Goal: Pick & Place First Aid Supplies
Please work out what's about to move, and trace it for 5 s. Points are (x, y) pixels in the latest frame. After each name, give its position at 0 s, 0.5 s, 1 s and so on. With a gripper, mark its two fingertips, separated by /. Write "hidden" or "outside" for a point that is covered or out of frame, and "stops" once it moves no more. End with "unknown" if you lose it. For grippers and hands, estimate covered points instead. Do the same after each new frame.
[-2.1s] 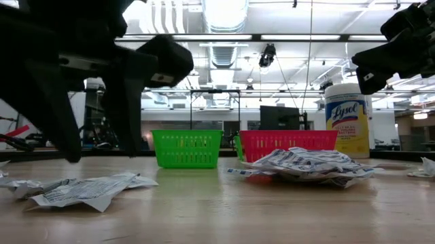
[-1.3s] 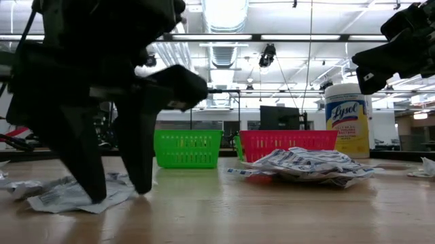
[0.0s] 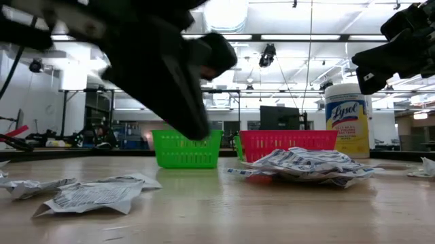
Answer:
white packet with printed text: (88, 199) (88, 199) (88, 199) (97, 201) (105, 202) (119, 203) (152, 199) (158, 198) stops
antiseptic packet with blue label: (109, 184) (109, 184) (109, 184) (114, 178) (119, 172) (127, 167) (142, 167) (152, 182) stops
thin white wipe packet: (134, 181) (134, 181) (134, 181) (140, 175) (146, 169) (153, 165) (166, 165) (199, 181) (204, 180) stops
crumpled white and blue packet: (37, 188) (37, 188) (37, 188) (34, 188) (31, 189) (29, 189) stops
robot's left gripper: (192, 131)/(191, 131) (55, 151)/(53, 151) (78, 175)/(78, 175) (156, 162)/(156, 162) (70, 184)/(70, 184) (109, 191)/(109, 191) (155, 137)/(155, 137) (155, 124)/(155, 124) (155, 118)/(155, 118) (176, 119)/(157, 114) (148, 147)/(123, 147)

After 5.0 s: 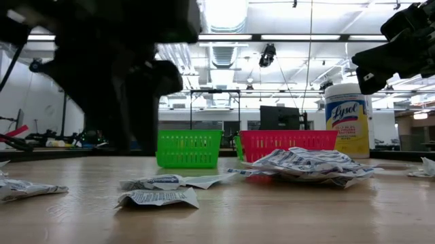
antiseptic packet with blue label: (152, 182) (152, 182) (152, 184) (151, 187) (147, 187) (140, 177) (128, 138) (146, 85) (184, 76) (203, 88) (200, 110)
thin white wipe packet: (204, 180) (204, 180) (197, 172) (186, 158) (183, 157) (183, 166) (184, 180) stops
robot's left gripper: (148, 147)/(123, 147) (139, 162)/(108, 165) (148, 160)/(115, 164) (143, 178)/(109, 187) (136, 180)/(120, 184) (126, 172)/(122, 173) (99, 148)/(99, 148) (142, 64)/(142, 64) (194, 72)/(194, 72) (205, 84)/(205, 84) (202, 109)/(202, 109)

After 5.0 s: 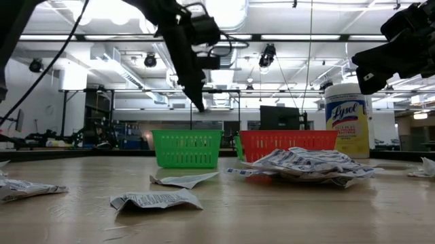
antiseptic packet with blue label: (200, 110) (196, 129) (194, 129) hidden hidden hidden hidden hidden hidden hidden hidden
robot's left gripper: (202, 109)/(202, 109) (199, 130)/(199, 130) (197, 135)/(197, 136) (198, 122)/(199, 124) (185, 117)/(186, 115) (181, 123)/(182, 121) (180, 130)/(181, 128) (181, 130)/(182, 128) (174, 117)/(175, 114) (165, 105)/(168, 100) (149, 88)/(151, 77)

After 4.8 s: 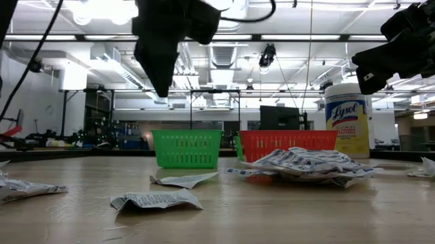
crumpled white and blue packet: (28, 190) (28, 190) (28, 190) (28, 190) (28, 190) (28, 190) (27, 187) (29, 182) (32, 163) (59, 81) (155, 55)
robot's left gripper: (163, 94)/(166, 85) (105, 87)/(99, 75) (19, 110)/outside (12, 143)/outside (8, 146)/outside (2, 148)/outside outside outside outside (9, 87)/(9, 87) (186, 37)/(186, 37)

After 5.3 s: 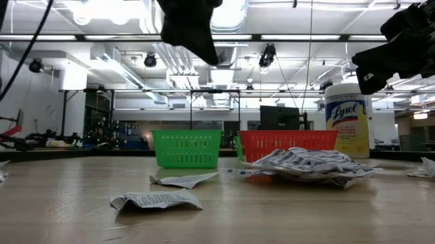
crumpled white and blue packet: (216, 58) (195, 96) (182, 120) hidden hidden hidden (186, 123) hidden hidden hidden hidden
robot's left gripper: (215, 62)/(215, 62) (196, 95)/(196, 95) (183, 121)/(183, 121) (183, 131)/(183, 131) (184, 133)/(185, 133) (184, 126)/(189, 124) (184, 125)/(189, 123) (186, 129)/(193, 128) (185, 134)/(194, 131) (188, 129)/(196, 126) (196, 119)/(204, 115)

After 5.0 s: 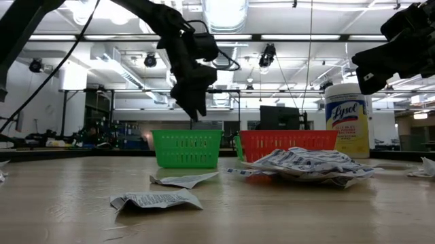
robot's left gripper: (196, 119)/(204, 115) (196, 131)/(204, 126) (196, 130)/(204, 125) (195, 117)/(203, 109) (186, 107)/(198, 91) (188, 101)/(192, 83) (173, 131)/(147, 124) (210, 131)/(193, 127) (210, 157)/(202, 157) (204, 171)/(199, 179) (192, 175)/(187, 181)

